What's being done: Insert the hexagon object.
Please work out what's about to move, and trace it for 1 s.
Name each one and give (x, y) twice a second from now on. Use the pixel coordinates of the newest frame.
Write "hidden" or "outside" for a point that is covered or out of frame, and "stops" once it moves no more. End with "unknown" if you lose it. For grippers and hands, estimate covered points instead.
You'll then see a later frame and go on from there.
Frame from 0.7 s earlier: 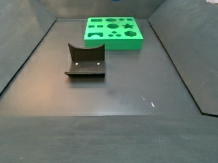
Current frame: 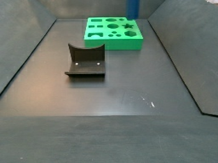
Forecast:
blue hexagonal peg: (133, 7) (135, 14) (132, 16)

